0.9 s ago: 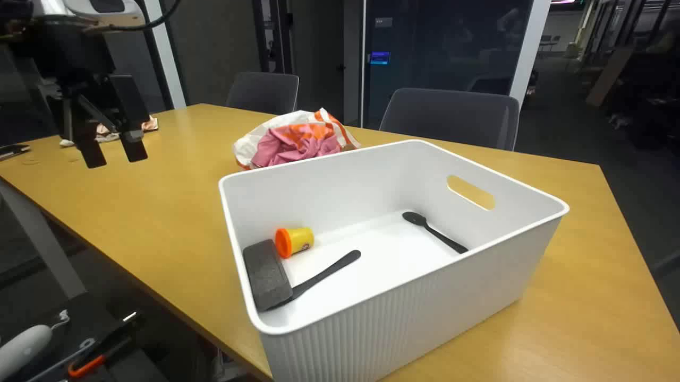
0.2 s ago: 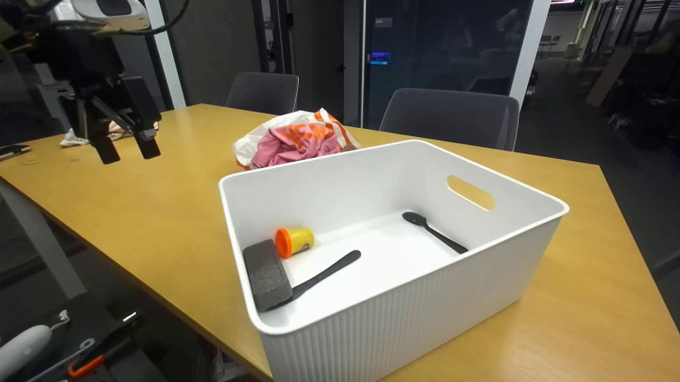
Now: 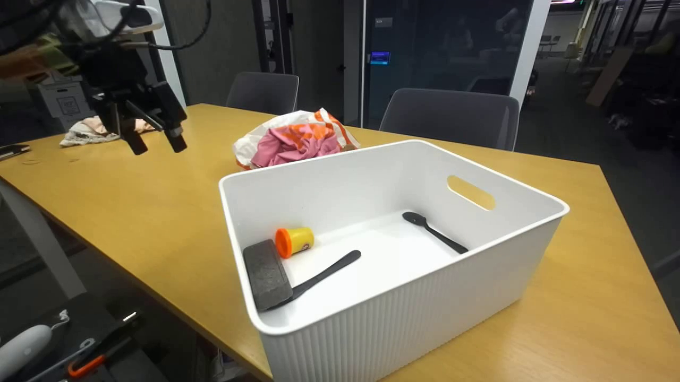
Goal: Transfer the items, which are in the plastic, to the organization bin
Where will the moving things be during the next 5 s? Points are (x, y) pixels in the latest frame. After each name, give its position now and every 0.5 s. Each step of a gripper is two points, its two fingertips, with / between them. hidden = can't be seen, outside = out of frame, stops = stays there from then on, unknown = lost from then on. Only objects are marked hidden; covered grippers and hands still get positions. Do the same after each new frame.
pink and orange cloth: (296, 146) (296, 146) (296, 146) (301, 148) (299, 149) (297, 142) (317, 117) (383, 81) (414, 113) (387, 209) (372, 247)
gripper: (178, 150)/(141, 153) (249, 125)/(218, 134) (285, 128)/(258, 137) (301, 161)/(278, 165) (298, 168)/(288, 169) (282, 155)/(279, 155) (298, 103)/(296, 103) (369, 53)/(367, 54) (438, 38)/(435, 41) (370, 130)/(359, 139) (332, 104)/(311, 115)

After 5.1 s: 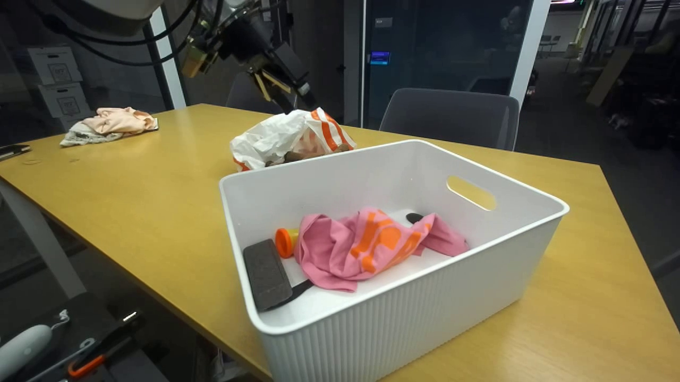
brown plush toy: (304, 161) (304, 161) (304, 161) (306, 161) (309, 156) (319, 124) (371, 97) (417, 97) (401, 187) (397, 213) (392, 239)
blue sponge: hidden hidden hidden hidden hidden (327, 125) (375, 98) (417, 88) (395, 166) (388, 217) (380, 269)
gripper: (312, 107)/(291, 114) (278, 144)/(261, 142) (302, 167)/(286, 164) (305, 177)/(293, 174) (303, 173)/(299, 172) (313, 139)/(312, 139) (355, 91)/(354, 92) (408, 97)/(406, 98) (377, 167)/(371, 171) (379, 102)/(360, 116) (316, 23)/(299, 27)

